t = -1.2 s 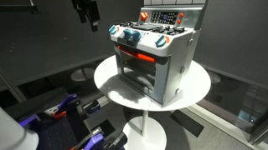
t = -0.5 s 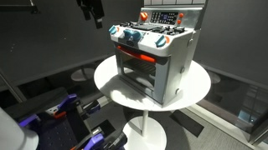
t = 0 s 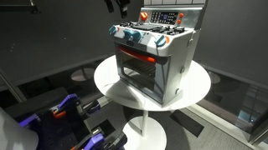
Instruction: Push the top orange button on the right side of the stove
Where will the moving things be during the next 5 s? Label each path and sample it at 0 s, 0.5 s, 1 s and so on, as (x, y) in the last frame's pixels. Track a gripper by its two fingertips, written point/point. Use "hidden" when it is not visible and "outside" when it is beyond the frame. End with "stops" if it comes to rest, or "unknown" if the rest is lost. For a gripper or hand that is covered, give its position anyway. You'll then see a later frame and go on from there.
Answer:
black robot gripper: (111, 12)/(124, 18) (137, 11)/(152, 14) (154, 11)/(171, 13) (171, 12)/(189, 12) (176, 15)/(194, 15) (179, 18)/(196, 16) (180, 18)/(196, 17) (179, 18)/(196, 17) (168, 11)/(183, 12) (149, 8)/(163, 8) (131, 10)/(145, 11)

